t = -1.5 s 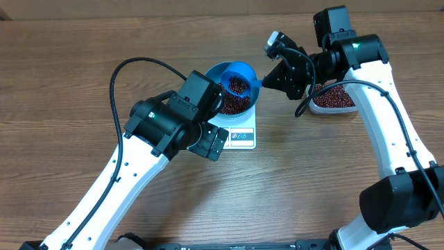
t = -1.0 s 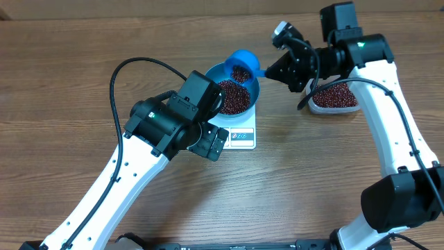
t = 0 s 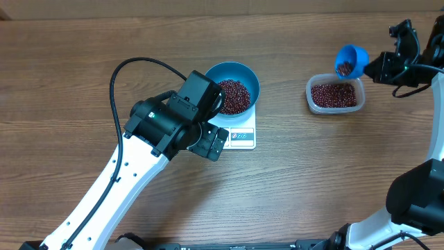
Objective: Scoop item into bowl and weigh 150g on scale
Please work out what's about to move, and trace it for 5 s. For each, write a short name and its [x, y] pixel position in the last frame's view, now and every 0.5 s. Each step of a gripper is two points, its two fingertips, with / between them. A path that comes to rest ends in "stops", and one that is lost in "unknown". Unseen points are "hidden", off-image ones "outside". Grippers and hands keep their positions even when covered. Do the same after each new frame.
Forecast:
blue measuring scoop: [356, 62] [356, 71] [357, 79] [349, 76] [298, 59] [241, 78] [239, 82] [233, 82] [233, 81] [236, 79] [238, 77]
robot's right gripper: [367, 71]/[367, 71] [359, 82]/[359, 82] [359, 81]/[359, 81] [350, 79]/[350, 79] [299, 58]/[299, 58] [254, 83]/[254, 83] [252, 85]/[252, 85] [246, 87]/[247, 87] [246, 94]/[246, 94] [246, 95]/[246, 95] [250, 87]/[250, 87]

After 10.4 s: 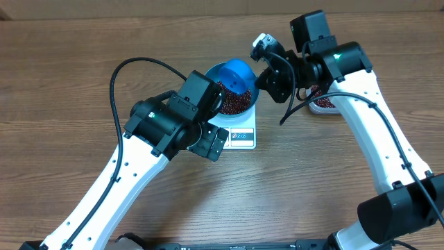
blue measuring scoop: [241, 77] [299, 67] [357, 56] [357, 58] [333, 53] [312, 73] [298, 109] [284, 147] [275, 169] stops
robot's left gripper: [180, 127]/[217, 143] [180, 127]/[217, 143] [180, 127]/[217, 143] [180, 127]/[217, 143] [180, 127]/[217, 143] [180, 127]/[217, 143] [180, 127]/[217, 143] [180, 127]/[217, 143] [180, 127]/[217, 143] [177, 132]/[213, 147] [163, 111]/[204, 123]
robot's right gripper: [259, 83]/[259, 83] [312, 65]/[312, 65] [365, 68]/[365, 68] [364, 78]/[364, 78] [345, 71]/[345, 71] [292, 59]/[323, 47] stops

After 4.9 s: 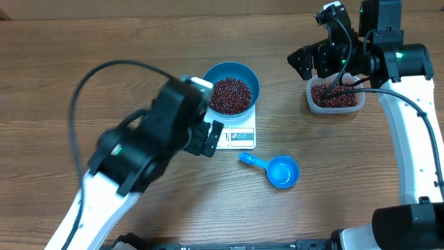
robot's left gripper: [175, 112]/[214, 126] [130, 149]/[168, 151] [139, 167]/[171, 165] [142, 149]/[172, 149] stops
robot's right gripper: [291, 60]/[322, 47] [291, 60]/[322, 47] [291, 60]/[322, 47] [291, 60]/[322, 47] [291, 60]/[322, 47] [291, 60]/[322, 47] [291, 60]/[323, 47] [281, 90]/[313, 78] [255, 138]/[282, 114] [277, 171]/[305, 149] [282, 163]/[313, 141]

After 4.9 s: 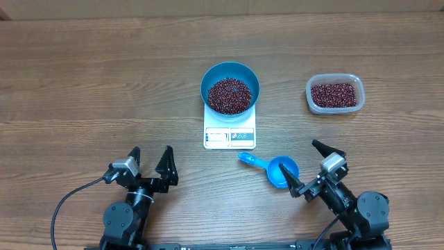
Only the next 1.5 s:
robot's right gripper: [282, 164]/[312, 142] [286, 158]/[318, 138] stops

